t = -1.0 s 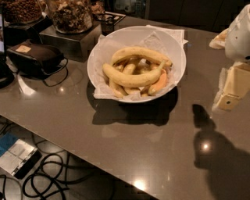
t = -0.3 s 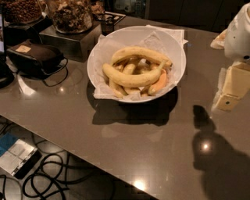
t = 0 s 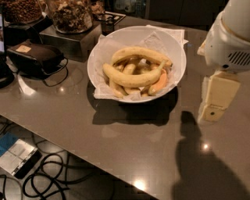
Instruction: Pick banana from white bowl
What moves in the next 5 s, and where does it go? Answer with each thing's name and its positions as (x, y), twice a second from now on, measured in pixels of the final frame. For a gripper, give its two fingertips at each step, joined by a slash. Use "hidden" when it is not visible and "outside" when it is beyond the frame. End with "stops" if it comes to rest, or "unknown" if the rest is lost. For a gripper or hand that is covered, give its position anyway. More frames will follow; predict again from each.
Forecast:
robot gripper: (205, 123)/(202, 101) (182, 141)/(180, 113) (167, 150)/(167, 119) (155, 141)/(157, 110) (123, 116)/(129, 86) (117, 112)/(124, 82) (107, 101)/(117, 72) (100, 89)/(111, 64) (99, 86)/(112, 62) (101, 79)/(119, 58) (105, 78)/(122, 59)

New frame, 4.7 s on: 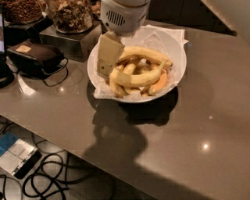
yellow banana: (134, 79) (134, 79) (134, 79) (134, 79) (134, 79) (134, 79) (134, 78) (134, 77) (134, 77) (129, 71) (122, 64)
robot gripper: (102, 77)/(120, 57) (106, 79)/(124, 61) (108, 82)/(126, 64) (109, 85)/(127, 68) (112, 86)/(130, 69) (116, 91)/(133, 73) (119, 91)/(133, 75) (121, 90)/(131, 76) (124, 88)/(130, 77) (119, 84)/(125, 71) (111, 80)/(118, 65)

